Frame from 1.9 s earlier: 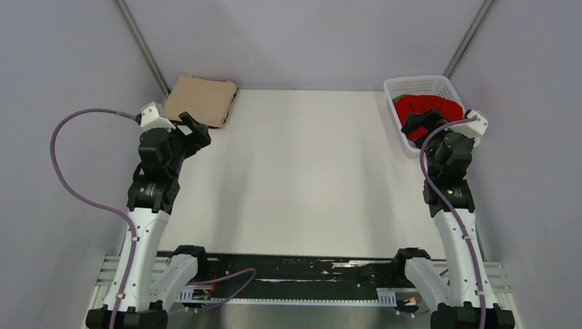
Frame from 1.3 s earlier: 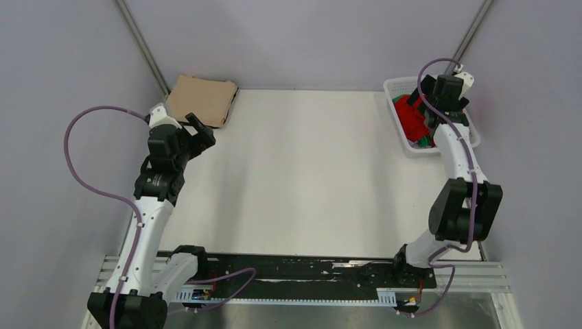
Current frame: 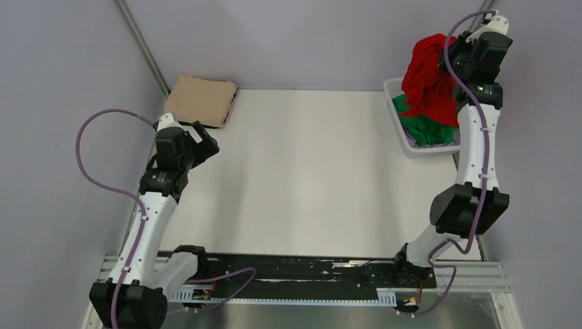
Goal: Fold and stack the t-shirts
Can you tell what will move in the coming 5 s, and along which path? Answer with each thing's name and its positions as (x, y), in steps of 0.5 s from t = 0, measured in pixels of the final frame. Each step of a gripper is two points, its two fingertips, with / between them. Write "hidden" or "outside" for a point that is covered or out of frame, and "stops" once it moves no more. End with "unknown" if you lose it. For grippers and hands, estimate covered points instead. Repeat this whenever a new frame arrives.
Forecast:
red t-shirt: (433, 82) (340, 69) (291, 162) (281, 182) (281, 182) (281, 182) (281, 182) (281, 182) (292, 170) (272, 121) (295, 156)
robot's left gripper: (192, 154)/(215, 141) (193, 156)/(215, 142) (193, 159)/(215, 145) (217, 167)/(237, 154) (229, 161)/(248, 150) (242, 152)/(250, 149) (244, 152)/(244, 152) (244, 153)/(244, 153) (236, 141)/(236, 141) (197, 84)/(197, 84) (108, 89)/(108, 89)
robot's right gripper: (442, 53)/(443, 54) (354, 48)/(354, 48) (324, 149)/(344, 145) (323, 150)/(345, 151) (310, 167)/(331, 170) (304, 170)/(324, 172) (304, 164)/(318, 167) (303, 166)/(309, 167) (326, 141)/(327, 141) (369, 89)/(370, 89) (466, 77)/(467, 76)

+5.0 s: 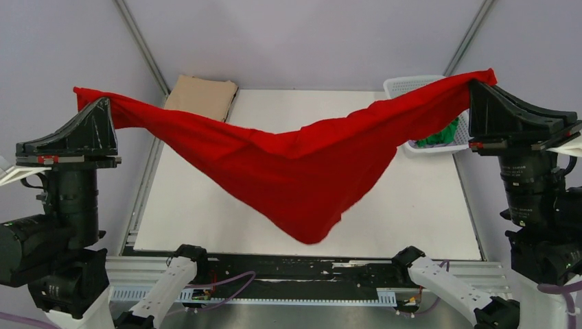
red t-shirt: (296, 159) (286, 169) (300, 175) (304, 176) (306, 175) (299, 174) (289, 181) (288, 181) (290, 182) (303, 189) (303, 189)
robot's left gripper: (104, 90)/(104, 90) (188, 105)/(192, 103) (197, 141)/(220, 129) (246, 187)/(268, 180) (258, 200)/(278, 191) (266, 144)/(284, 134) (264, 150)/(286, 147) (240, 152)/(263, 147) (230, 177)/(252, 169) (228, 201)/(250, 190) (243, 155)/(263, 145)
robot's right gripper: (470, 74)/(471, 74) (407, 97)/(409, 98) (374, 115)/(401, 122) (345, 130)/(369, 135) (330, 142)/(352, 148) (301, 200)/(323, 199) (310, 169)/(334, 171) (315, 160)/(338, 165) (332, 165)/(354, 175) (359, 182)/(381, 197) (343, 140)/(365, 150)

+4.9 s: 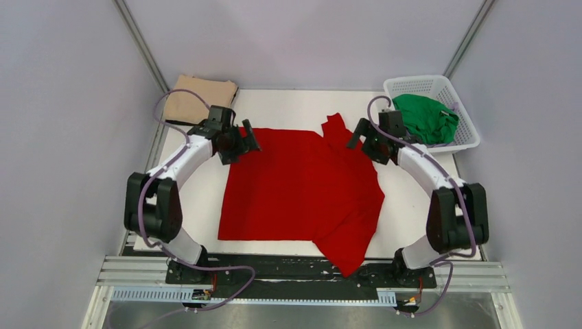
robot's right gripper: (347, 146)/(369, 157) (337, 117)/(351, 119) (344, 126)/(345, 126) (357, 110)/(358, 111) (341, 117)/(365, 121) (331, 130)/(353, 135) (345, 139)/(366, 149) (347, 130)/(368, 141) (324, 123)/(345, 129) (307, 120)/(327, 124) (326, 110)/(347, 114)

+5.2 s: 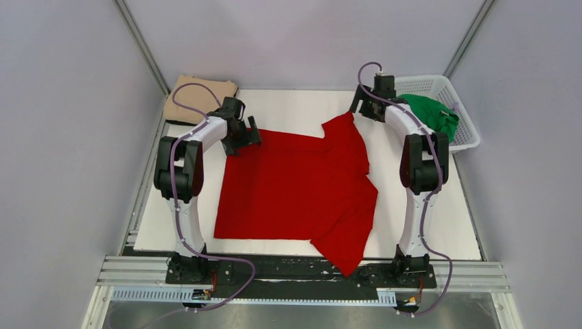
red t-shirt: (301, 189) (301, 189) (301, 189) (301, 189) (301, 189) (301, 189) (303, 178) (305, 164) (306, 160) stops
robot's left gripper: (239, 154)/(260, 146) (239, 154)/(260, 146) (239, 154)/(260, 146) (239, 153)/(260, 144) (240, 148)/(261, 139) (242, 154)/(262, 145) (241, 148)/(260, 138) (244, 130)/(262, 120) (234, 143)/(256, 134) (235, 199)/(257, 189) (235, 194)/(255, 182)
robot's right gripper: (350, 110)/(369, 116) (351, 121)/(358, 123) (354, 125)/(354, 125) (360, 116)/(361, 116) (353, 112)/(377, 115) (334, 134)/(356, 142) (347, 125)/(367, 135) (348, 106)/(367, 116) (346, 111)/(371, 117) (322, 195)/(346, 199) (339, 203)/(363, 213)

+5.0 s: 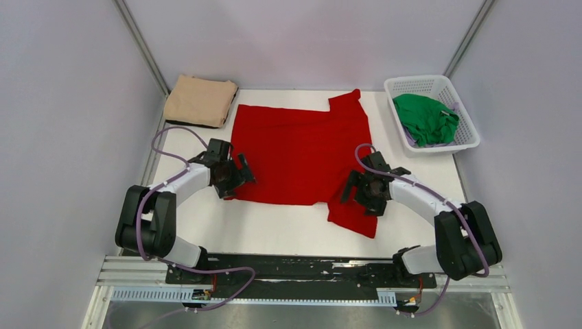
red t-shirt: (306, 159) (308, 160) (308, 160) (308, 160) (308, 160) (308, 160) (308, 160) (308, 160) (309, 155) (313, 139) (313, 124)
robot's left gripper: (235, 193)/(255, 182) (221, 195)/(242, 183) (213, 208)/(231, 195) (219, 208)/(231, 199) (226, 202)/(231, 199) (230, 198)/(230, 198) (230, 195)/(230, 195) (230, 194)/(230, 194) (229, 194)/(229, 194) (227, 154)/(227, 154) (206, 85)/(206, 85)
robot's right gripper: (341, 202)/(365, 213) (361, 186)/(385, 198) (367, 186)/(392, 199) (369, 190)/(394, 203) (370, 189)/(395, 203) (371, 192)/(396, 206) (366, 208)/(390, 223) (369, 220)/(383, 231) (375, 226)/(376, 226) (383, 166)/(384, 166) (432, 105)/(433, 106)

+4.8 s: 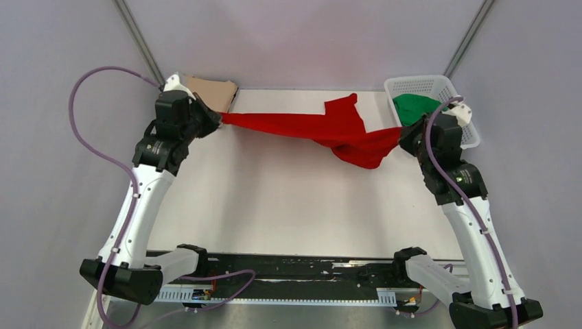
red t-shirt: (327, 132) (310, 129) (332, 166) (310, 190) (301, 194) (301, 190) stops
robot's left gripper: (219, 115)/(219, 115) (180, 55)/(180, 55) (138, 68)/(138, 68) (210, 96)/(210, 96) (227, 132)/(227, 132) (219, 116)/(237, 111) (226, 126)/(249, 119) (236, 167)/(257, 160) stops
robot's right gripper: (404, 130)/(404, 130) (479, 87)/(480, 88) (562, 98)/(563, 98) (424, 99)/(424, 99) (374, 124)/(375, 125) (364, 105)/(374, 110) (342, 124)/(362, 134) (331, 132)/(350, 144) (324, 108)/(340, 119) (327, 103)/(345, 112) (326, 121)/(344, 130)

